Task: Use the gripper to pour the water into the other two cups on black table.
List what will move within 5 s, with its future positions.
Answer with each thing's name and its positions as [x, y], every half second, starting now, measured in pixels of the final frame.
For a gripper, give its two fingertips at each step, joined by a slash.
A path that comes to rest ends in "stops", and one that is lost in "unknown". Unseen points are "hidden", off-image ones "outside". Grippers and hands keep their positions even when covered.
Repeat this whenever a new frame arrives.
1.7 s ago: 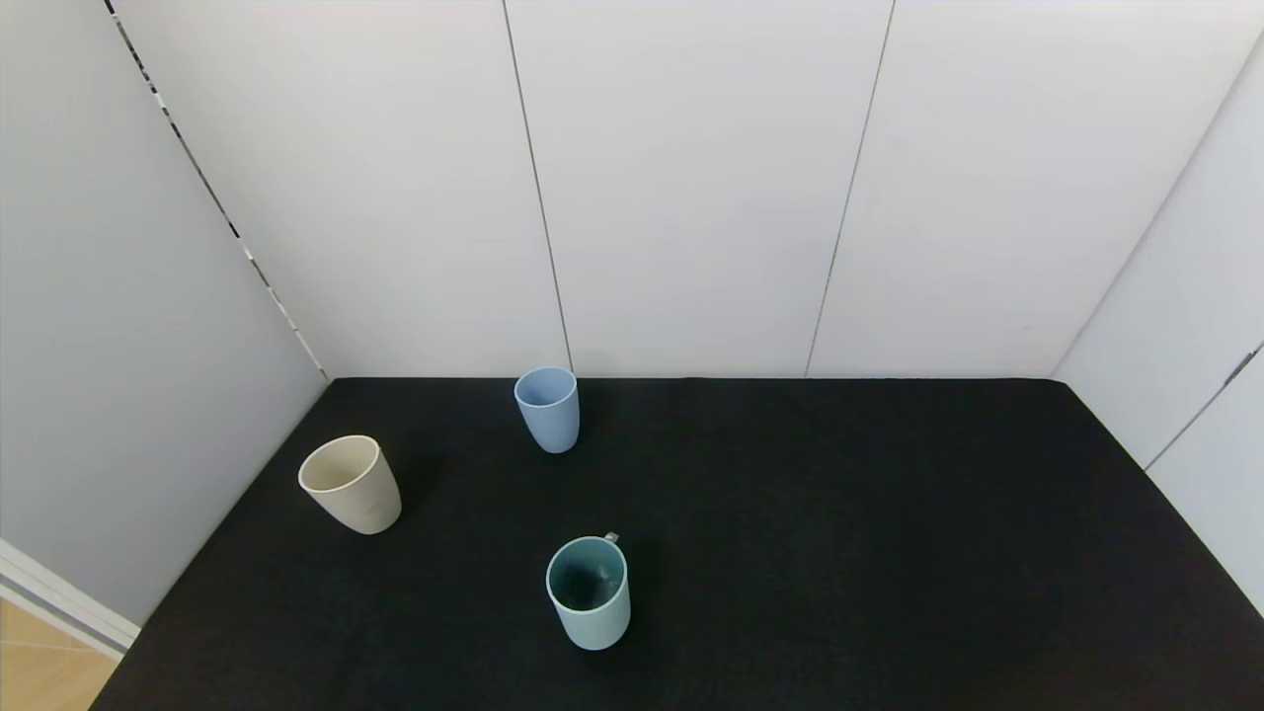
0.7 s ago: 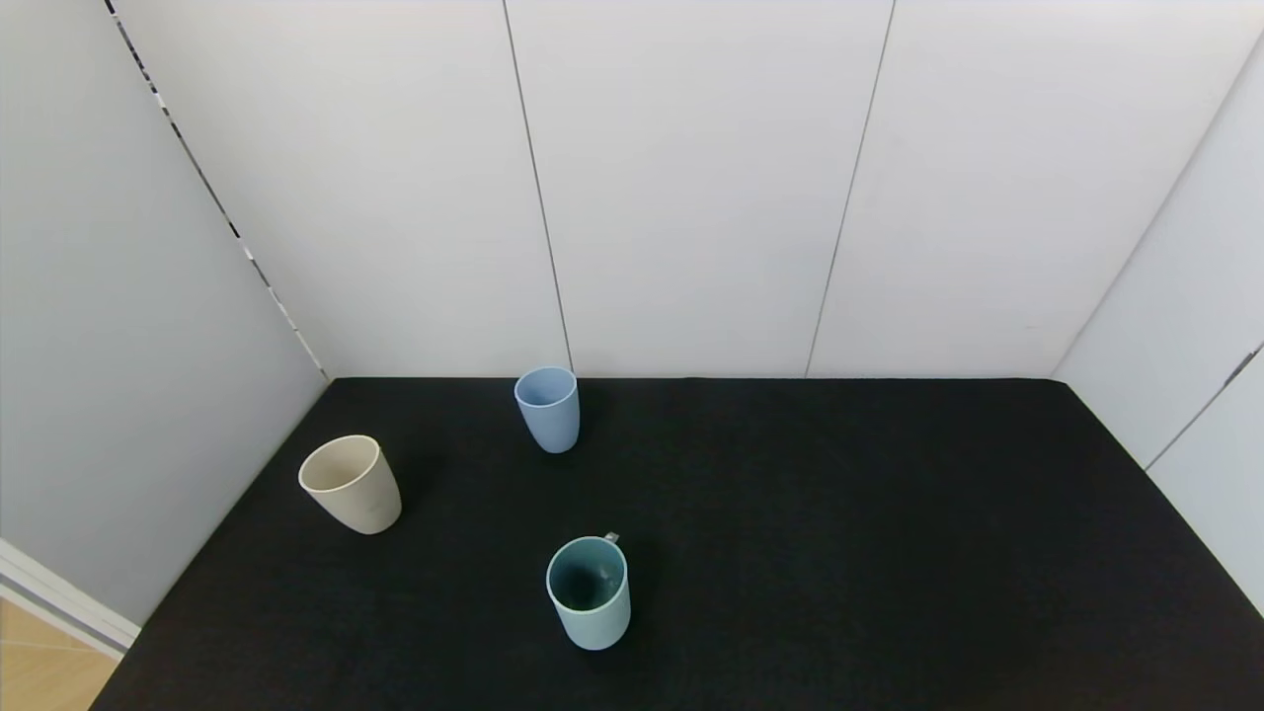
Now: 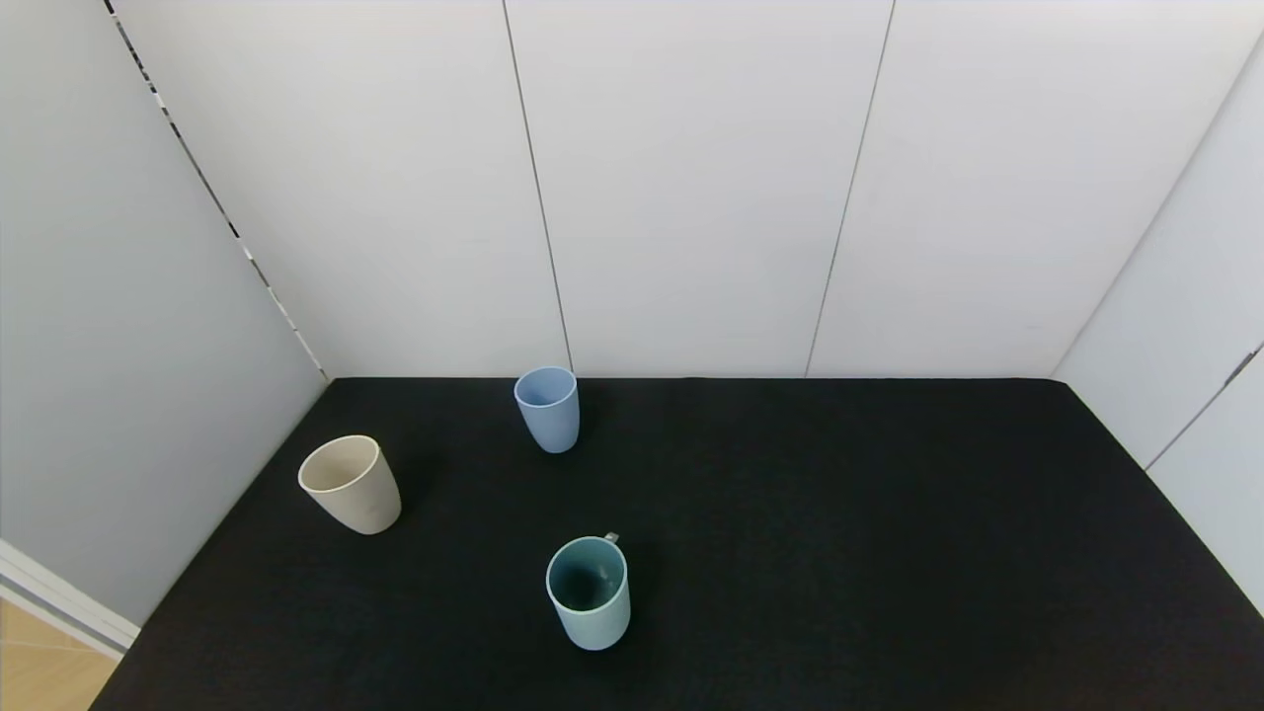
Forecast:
teal cup: [589, 592] [589, 592] [589, 592] [589, 592] [589, 592] [589, 592] [589, 592] [587, 591] [584, 588] [581, 585] [556, 563]
robot's left gripper: outside [367, 639]/outside [456, 610]/[506, 705] [516, 593]/[566, 679] [541, 604]/[590, 686] [551, 586]/[602, 663] [568, 559]/[623, 629] [574, 549]/[630, 616] [583, 557]/[622, 603] [581, 556]/[620, 601] [565, 533]/[606, 577]

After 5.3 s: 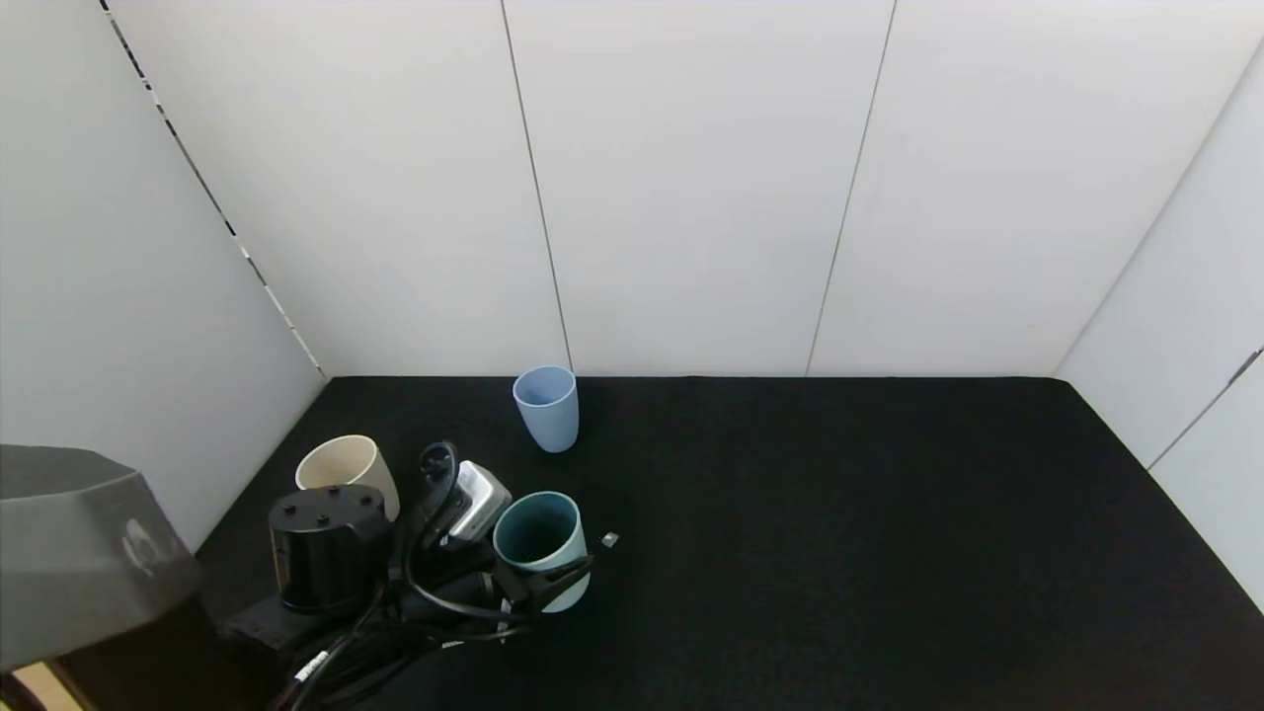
teal cup: [543, 551] [496, 502] [451, 452] [431, 417] [431, 401] [436, 392] [449, 381] [459, 373] [470, 367] [481, 365] [490, 365]
robot's left gripper: [543, 523]/[585, 564] [495, 475]/[538, 511] [438, 418]/[481, 451] [425, 396]/[467, 430] [422, 375]/[462, 410] [426, 366]/[465, 402] [437, 353]/[474, 392] [452, 343]/[487, 384] [459, 339]/[491, 382] stops

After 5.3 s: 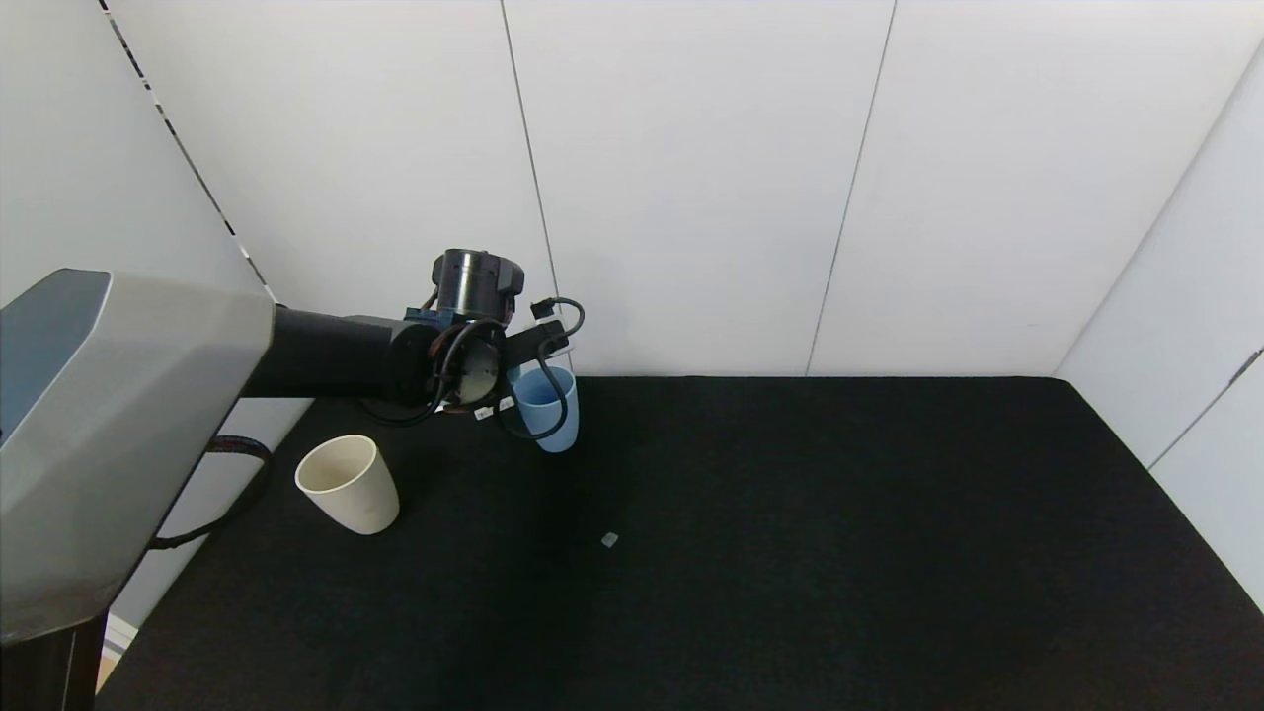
teal cup: [496, 365] [505, 365] [510, 365] [509, 364] [504, 364] [486, 368] [446, 381] [331, 393] [225, 422] [179, 444] [164, 444]
robot's left gripper: [465, 341]/[488, 388] [473, 337]/[491, 386] [471, 336]/[487, 387] [470, 332]/[485, 384] [468, 331]/[485, 382] [457, 340]/[486, 388] [432, 355]/[476, 395] [312, 355]/[371, 392] [193, 387]/[262, 424] [149, 420]/[214, 464] [147, 412]/[211, 457]

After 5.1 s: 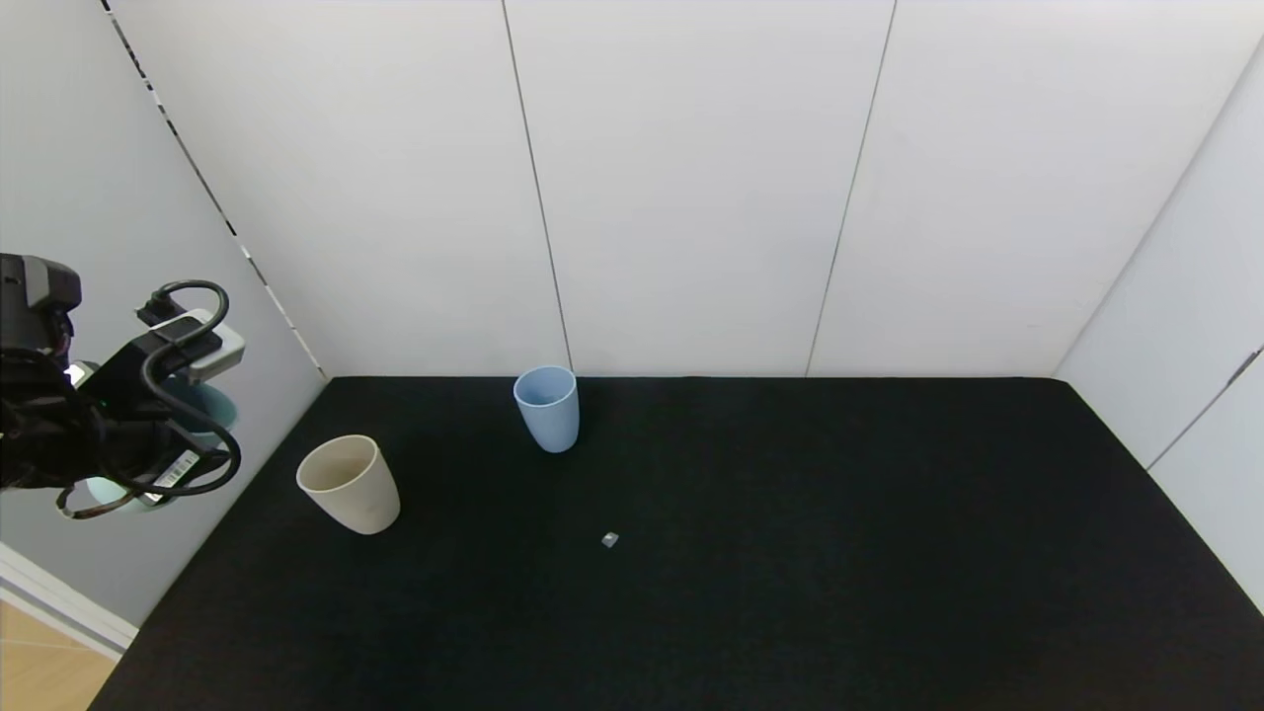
teal cup: [162, 444] [168, 433] [187, 439] [202, 433] [210, 427] [224, 429] [239, 431] [247, 432] [252, 430] [249, 431] [231, 436]
robot's left gripper: [147, 409]/[212, 454] [152, 397]/[214, 441] [172, 410]/[227, 455] [195, 402]/[242, 452] [202, 395]/[239, 451] [221, 392]/[250, 449] [240, 401]/[259, 461] [238, 402]/[248, 464] [249, 397]/[256, 459] [246, 397]/[258, 458] [225, 405]/[252, 463]

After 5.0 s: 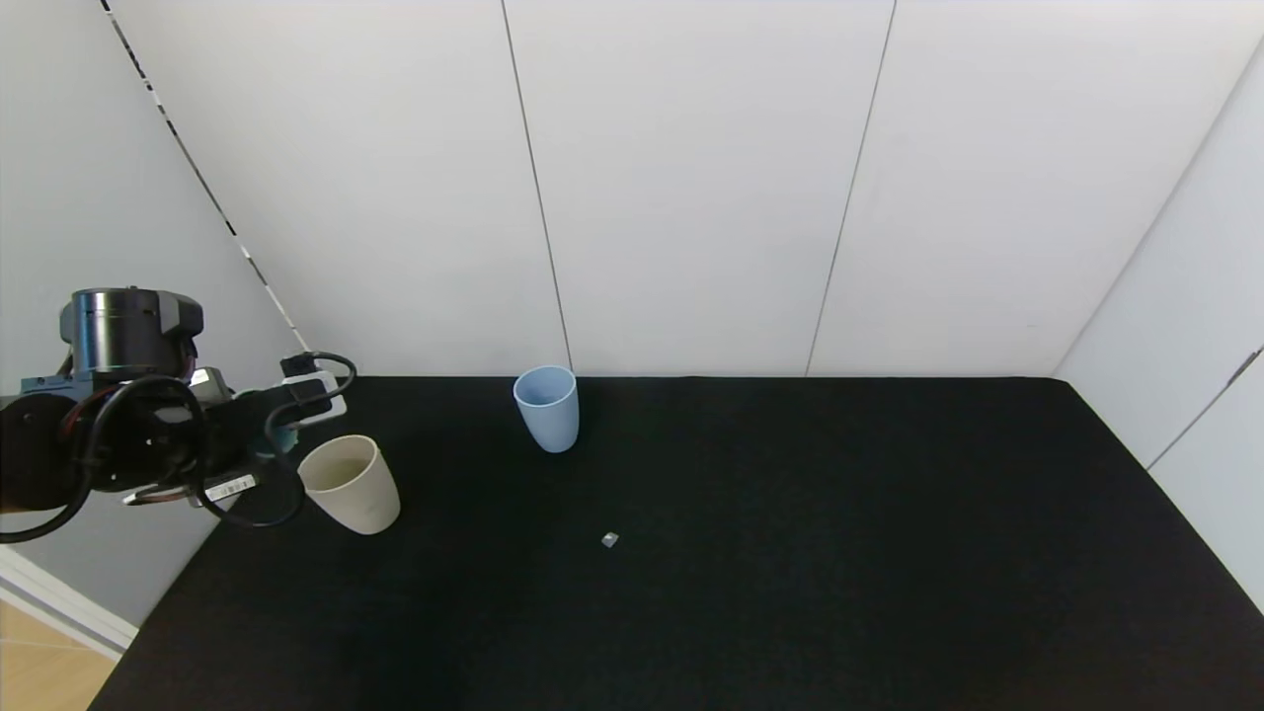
teal cup: [231, 436] [225, 424] [370, 413] [504, 429] [555, 463] [550, 487] [539, 499] [538, 510] [539, 521] stops
robot's left gripper: [225, 405]/[252, 463] [220, 387]/[268, 439] [343, 372]/[402, 413] [494, 409]/[555, 432] [542, 436]/[599, 455] [526, 471]/[581, 487] [515, 480]/[570, 493] [517, 491]/[572, 505] [520, 501]/[573, 515] [513, 492]/[580, 509] [497, 469]/[577, 488]

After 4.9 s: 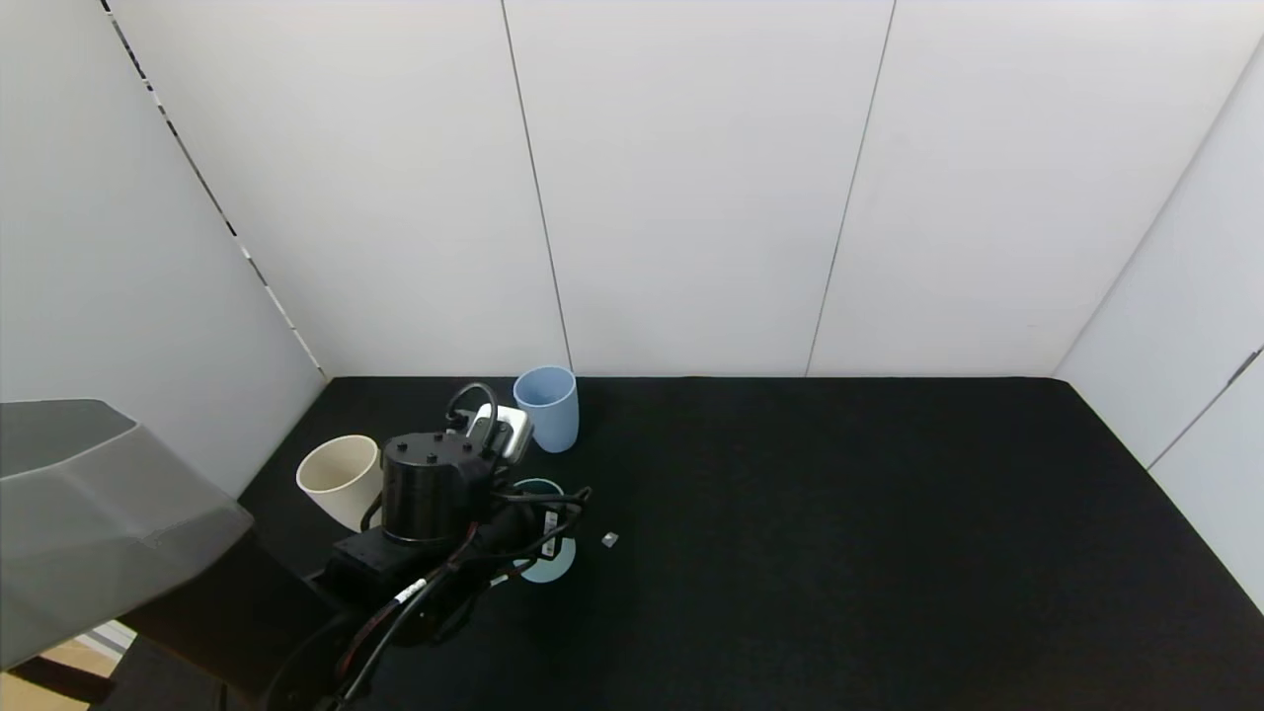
robot's left gripper: [502, 475]/[579, 493] [478, 451]/[565, 470] [399, 442]/[504, 464] [277, 485]/[407, 507] [149, 558]/[296, 570] [47, 669]/[203, 676] outside outside outside outside outside

